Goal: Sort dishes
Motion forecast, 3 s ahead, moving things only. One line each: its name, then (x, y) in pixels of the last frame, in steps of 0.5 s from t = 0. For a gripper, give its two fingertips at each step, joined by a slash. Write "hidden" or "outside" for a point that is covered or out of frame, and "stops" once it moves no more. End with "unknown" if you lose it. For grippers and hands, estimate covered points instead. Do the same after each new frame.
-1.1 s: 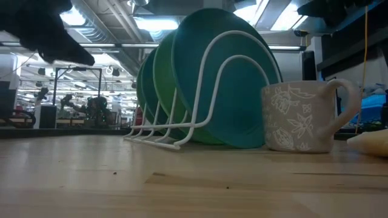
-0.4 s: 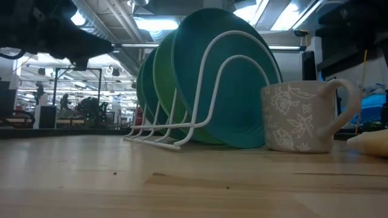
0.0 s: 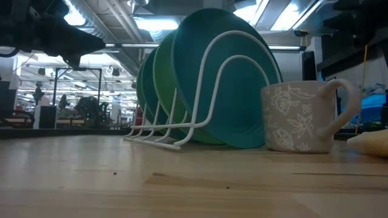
left gripper: (105, 44)/(104, 46) (104, 50)/(102, 51) (102, 56)/(101, 59) (98, 74)/(97, 76) (98, 78)/(96, 79) stops
right gripper: (333, 6)/(323, 23) (344, 5)/(347, 24) outside outside outside (320, 29)/(323, 51) (318, 54)/(318, 67)

